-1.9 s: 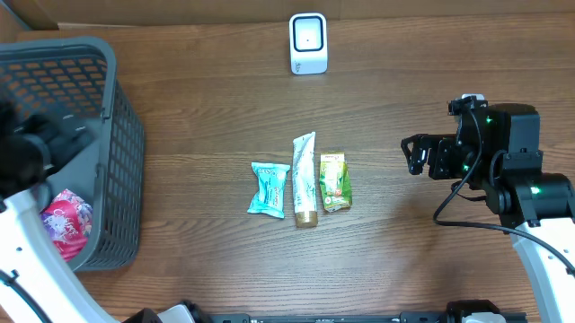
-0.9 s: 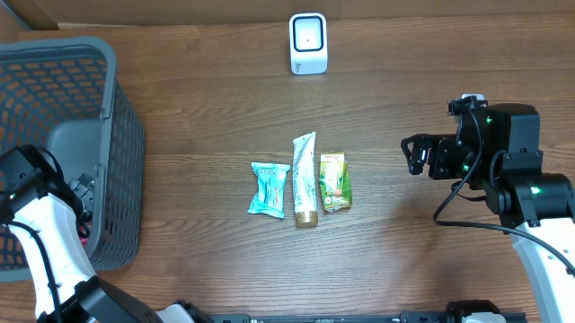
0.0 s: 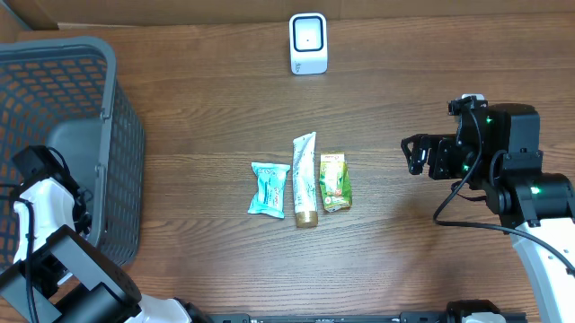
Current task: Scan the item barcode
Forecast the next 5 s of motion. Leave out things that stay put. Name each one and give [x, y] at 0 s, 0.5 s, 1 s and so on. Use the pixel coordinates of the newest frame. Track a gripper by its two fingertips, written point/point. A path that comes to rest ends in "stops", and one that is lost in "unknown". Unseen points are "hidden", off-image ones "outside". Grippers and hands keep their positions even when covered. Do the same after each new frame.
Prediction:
pink and purple pouch: hidden [70, 172] [77, 92] [119, 98] [179, 148] [222, 184] stops
robot's left gripper: [76, 229]/[82, 225] [51, 190]/[51, 190] [30, 87]/[30, 87] [209, 103]/[210, 103] [221, 156]/[221, 156] [219, 184]/[246, 176] [219, 129]/[254, 125] [110, 141]/[168, 128] [38, 173]/[89, 143] [61, 128]/[113, 114] [83, 129]/[124, 112]

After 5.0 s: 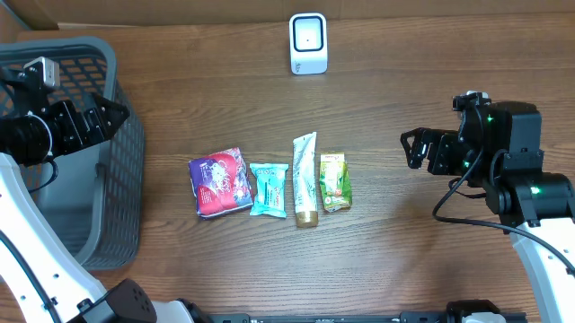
robot's left gripper: [82, 129]/[124, 112] [71, 138]/[116, 120] [65, 142]/[112, 124] stops
robot's right gripper: [401, 138]/[444, 140] [401, 139]/[443, 141] [400, 141]/[443, 143] [366, 159]/[402, 159] [325, 171]/[359, 165] [316, 182]/[351, 174] [314, 178]/[349, 169] [333, 168]/[342, 166] [336, 171]/[336, 171] [326, 173]/[326, 173] [335, 170]/[335, 170]

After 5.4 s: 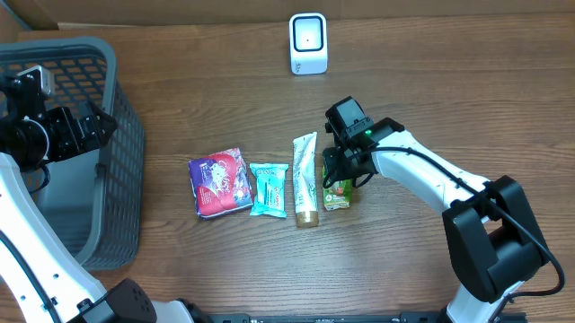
green tea packet: [337, 181] [341, 180] [358, 187] [355, 187] [350, 187] [349, 185] [346, 184] [339, 186] [347, 191] [334, 167] [326, 115]
robot's right gripper: [337, 171]/[337, 171] [347, 173]/[348, 173] [347, 174]/[375, 171] [363, 183]/[386, 189] [350, 188]/[364, 193] [354, 177]/[361, 179] [352, 177]/[372, 181] [341, 185]/[350, 187] [351, 189]/[352, 189] [338, 161]/[338, 161] [334, 110]/[334, 110]

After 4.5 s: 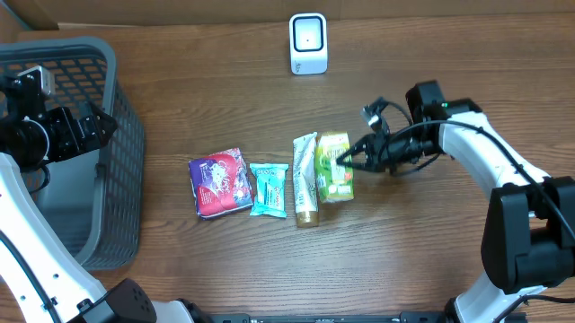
green tea packet: [334, 167] [326, 115] [326, 76] [314, 93] [330, 52] [331, 29] hidden [280, 52] [346, 76] [413, 116] [440, 141]
robot's right gripper: [338, 161]/[338, 161] [334, 110]/[334, 110] [336, 74]/[336, 74] [320, 94]/[320, 94] [352, 26]/[352, 26] [319, 35]/[319, 35] [313, 26]/[313, 26] [299, 53]/[299, 53] [337, 76]/[337, 76] [428, 108]/[428, 108] [456, 142]/[456, 142]

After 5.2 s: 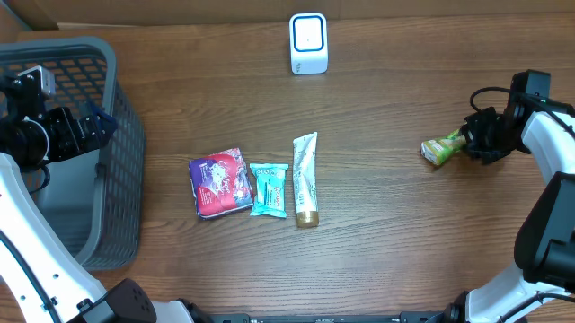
white tube with gold cap: [305, 179] [305, 179] [305, 179] [305, 179] [305, 179] [305, 180] [305, 182] [326, 178] [330, 176] stops
robot's right gripper: [454, 135]/[460, 148] [447, 114]/[466, 137] [350, 141]/[380, 144] [310, 149]/[340, 143] [297, 165]/[323, 163] [295, 166]/[316, 166] [301, 171]/[306, 171] [322, 166]/[326, 167] [347, 158]/[359, 160] [367, 185]/[374, 186] [355, 200]/[362, 200]

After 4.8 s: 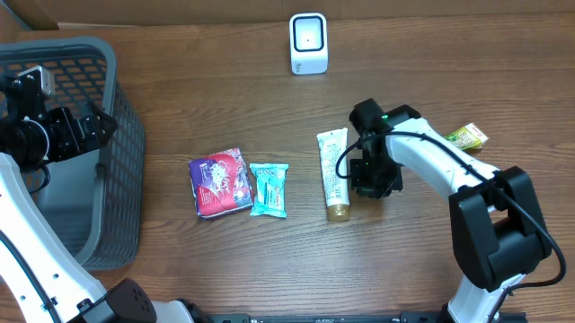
robot's right gripper: [359, 197]/[367, 197] [336, 206]/[343, 206] [318, 195]/[327, 194] [326, 118]/[336, 116] [329, 160]/[341, 158] [341, 180]/[356, 177] [309, 206]/[323, 201] [294, 191]/[309, 183] [290, 194]/[290, 194] [314, 151]/[315, 150] [323, 140]/[324, 140]

